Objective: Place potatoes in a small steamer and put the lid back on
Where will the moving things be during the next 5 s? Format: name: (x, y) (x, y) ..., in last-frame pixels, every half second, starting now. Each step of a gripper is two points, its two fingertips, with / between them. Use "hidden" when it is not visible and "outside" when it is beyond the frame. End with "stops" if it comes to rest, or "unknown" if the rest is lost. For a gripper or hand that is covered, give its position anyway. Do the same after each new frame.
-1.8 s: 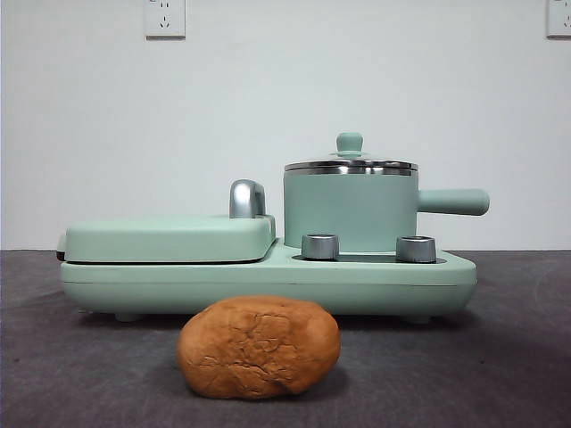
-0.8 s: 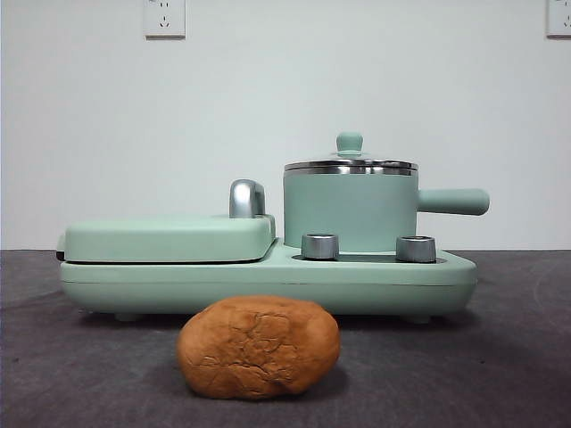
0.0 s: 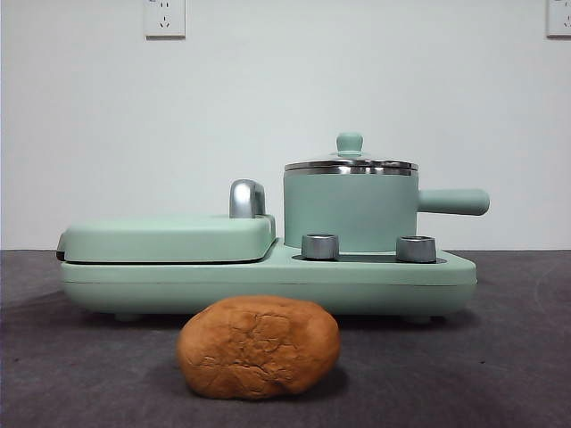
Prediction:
glass lid with green knob: (351, 157) (351, 157) (351, 157) (351, 157) (351, 157) (351, 157) (351, 157) (351, 157) (352, 154) (351, 156) (341, 108)
left gripper: outside (95, 12)/(98, 3) (148, 24)/(153, 14) (199, 18)/(210, 7) (244, 38)/(268, 28) (296, 75)/(330, 64) (330, 114)/(365, 103) (337, 145)/(372, 140) (350, 148)/(368, 144) (355, 149)/(367, 146) (345, 95)/(357, 92)
right gripper: outside (525, 23)/(531, 30) (511, 26)/(516, 33) (491, 28)/(515, 34) (485, 29)/(519, 33) (485, 29)/(519, 33) (486, 29)/(519, 33) (487, 31)/(521, 35) (489, 34)/(523, 39) stops

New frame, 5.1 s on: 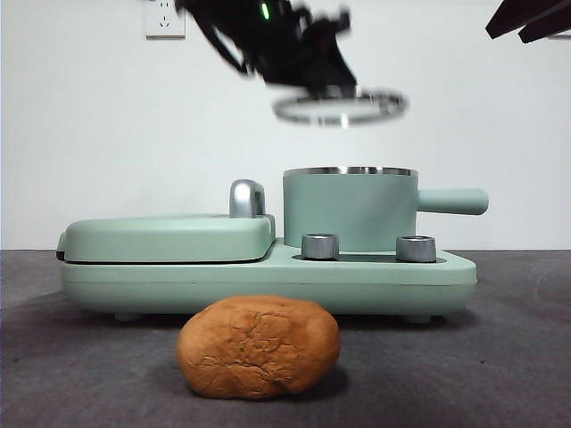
brown potato: (259, 347) (259, 347) (259, 347) (259, 347) (259, 347) (288, 353) (403, 191) (429, 56) (372, 86) hidden hidden
glass lid with green knob: (340, 102) (288, 42) (220, 13) (160, 4) (139, 1) (130, 1) (125, 2) (125, 2) (125, 2) (114, 3) (112, 4)
right gripper: (489, 35)/(523, 39) (450, 22)/(479, 33) (379, 57)/(401, 71) (313, 174)/(326, 181) (286, 295)/(300, 284) (318, 361)/(334, 339) (430, 184)/(467, 175) (438, 43)/(482, 44) (374, 78)/(408, 78) (349, 169)/(375, 164) (343, 185)/(375, 180)

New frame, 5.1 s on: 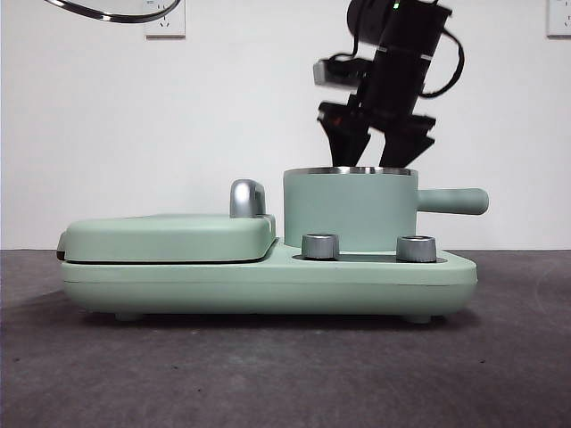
glass lid with green knob: (112, 4) (112, 4) (112, 4) (146, 4) (213, 7) (276, 33) (302, 74) (319, 113) (337, 136) (345, 149) (349, 154)
left gripper: outside outside outside outside outside (293, 32)/(308, 27) (302, 54)/(316, 49) (321, 96)/(334, 92) (340, 122)/(353, 118) (349, 138)/(361, 135) (353, 146)/(365, 143)
right gripper: (343, 185)/(376, 181) (361, 35)/(401, 44) (439, 0)/(478, 6) outside outside outside outside outside outside outside outside

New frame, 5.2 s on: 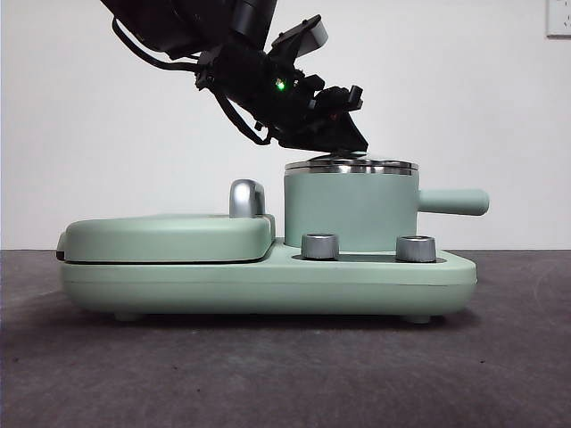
left gripper: (355, 150)/(368, 146) (354, 150)/(368, 146) (331, 136)/(363, 132) (303, 117)/(329, 108) (239, 99)/(259, 87) (143, 87)/(164, 74) (51, 96)/(75, 81) outside outside outside outside

